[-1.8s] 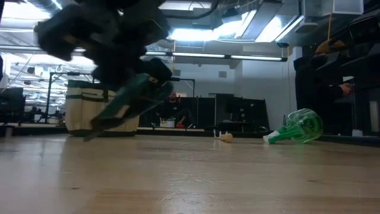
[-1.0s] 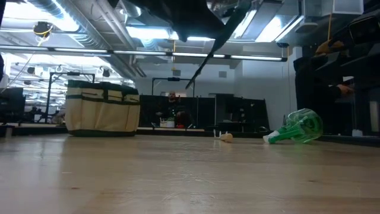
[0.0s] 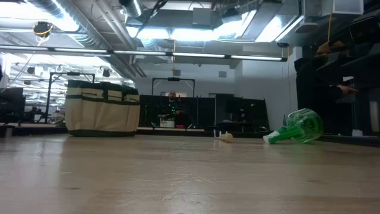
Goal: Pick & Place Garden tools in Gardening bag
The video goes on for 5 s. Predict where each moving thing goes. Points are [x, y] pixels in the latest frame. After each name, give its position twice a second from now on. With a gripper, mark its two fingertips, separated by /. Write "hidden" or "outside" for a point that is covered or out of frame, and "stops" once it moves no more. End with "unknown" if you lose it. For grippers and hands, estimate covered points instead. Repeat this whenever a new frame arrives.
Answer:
green-handled pruning shears: [154, 11] [153, 13] [147, 22] [139, 27] [126, 31] [119, 45] [119, 55] [120, 55] [123, 53] [133, 41] [133, 51]
robot's left gripper: outside [166, 1]/[167, 0] [154, 18]/[155, 18] [143, 27]/[144, 27] [125, 23]/[126, 23] [121, 46]/[122, 46] [121, 57]/[122, 57] [123, 53]/[124, 53] [123, 53]/[124, 53] [151, 29]/[152, 28] [142, 58]/[142, 56]

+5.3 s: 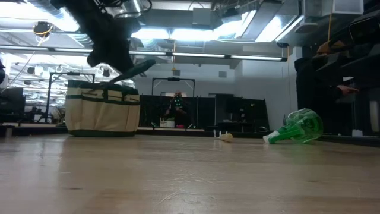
green-handled pruning shears: [123, 76] [157, 30] [139, 42] [120, 54] [109, 63] [120, 63] [119, 78] [107, 86] hidden hidden hidden
beige and green gardening bag: [102, 109] [102, 109] [102, 109] [102, 109] [102, 109] [102, 109] [102, 109] [102, 109] [97, 108] [93, 108] [93, 108]
robot's left gripper: [133, 76]/[134, 75] [158, 26]/[159, 26] [139, 35]/[140, 35] [115, 58]/[116, 58] [118, 65]/[119, 64] [126, 59]/[127, 59] [123, 78]/[124, 78] [111, 94]/[112, 94] [100, 106]/[102, 107] [115, 87]/[119, 88] [124, 78]/[127, 76]

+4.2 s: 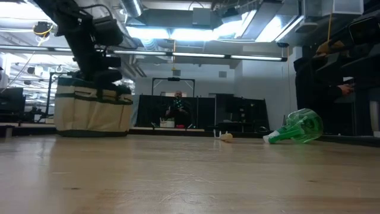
robot's left gripper: [106, 102]/[108, 103] [125, 78]/[129, 76] [122, 79]/[126, 77] [131, 72]/[135, 70] [172, 42]/[174, 34] [180, 37]/[181, 28] [165, 32]/[166, 26] [144, 28]/[145, 21] [137, 31]/[137, 25] [135, 37]/[134, 32] [133, 40]/[133, 35]
robot's right gripper: [343, 72]/[318, 75] [343, 72]/[318, 75] [343, 72]/[318, 76] [343, 72]/[318, 75] [343, 72]/[318, 75] [343, 72]/[318, 75] outside/[314, 2] [283, 43]/[280, 58] [250, 74]/[255, 82] [229, 110]/[236, 113] [222, 136]/[229, 138]

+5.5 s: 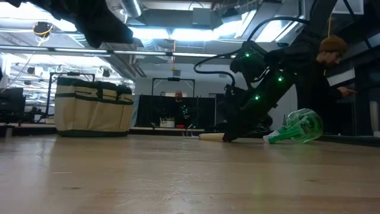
wooden-handled hand rake: [209, 136] [213, 122] [217, 108] [222, 88] [233, 45] [245, 1] hidden hidden hidden hidden hidden
robot's left gripper: [133, 41]/[133, 36] [131, 44]/[131, 40] [129, 47]/[129, 42] [129, 47]/[129, 42] [130, 45]/[130, 39] [137, 45]/[137, 37] [152, 43]/[151, 35] outside outside outside outside
robot's right gripper: [227, 141]/[230, 141] [230, 145]/[232, 145] [232, 114]/[231, 117] [287, 100]/[278, 105] [292, 56]/[281, 64] [251, 0]/[242, 7] outside outside outside outside outside

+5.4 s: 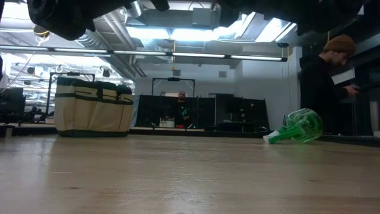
wooden-handled hand rake: hidden hidden hidden hidden hidden hidden [126, 6] [121, 21] [116, 39] [99, 60] [94, 75]
robot's left gripper: outside outside outside outside outside outside [130, 8]/[131, 5] [125, 40]/[126, 38] [114, 59]/[115, 58] [94, 75]/[96, 75] [88, 89]/[90, 89]
robot's right gripper: outside outside [198, 11]/[195, 24] [213, 59]/[208, 67] [215, 61]/[209, 69] stops

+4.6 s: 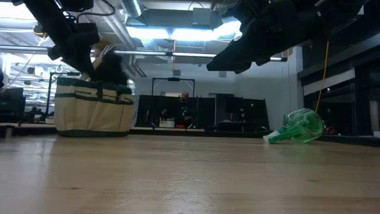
wooden-handled hand rake: [95, 64] [94, 77] hidden hidden hidden hidden hidden hidden hidden hidden hidden
robot's left gripper: [92, 76]/[94, 76] [88, 90]/[90, 90] [87, 99]/[90, 99] [87, 100]/[91, 100] [98, 76]/[103, 75] [119, 54]/[122, 50] [141, 47]/[143, 44] [148, 43]/[149, 38] [150, 43]/[151, 37] stops
robot's right gripper: [215, 62]/[209, 69] [215, 62]/[209, 69] [215, 62]/[209, 69] [215, 62]/[209, 69] [215, 62]/[209, 69] [215, 62]/[209, 69] [217, 50]/[212, 58] [259, 86]/[257, 80] [273, 108]/[273, 105] [283, 126]/[279, 121] [292, 143]/[284, 139]

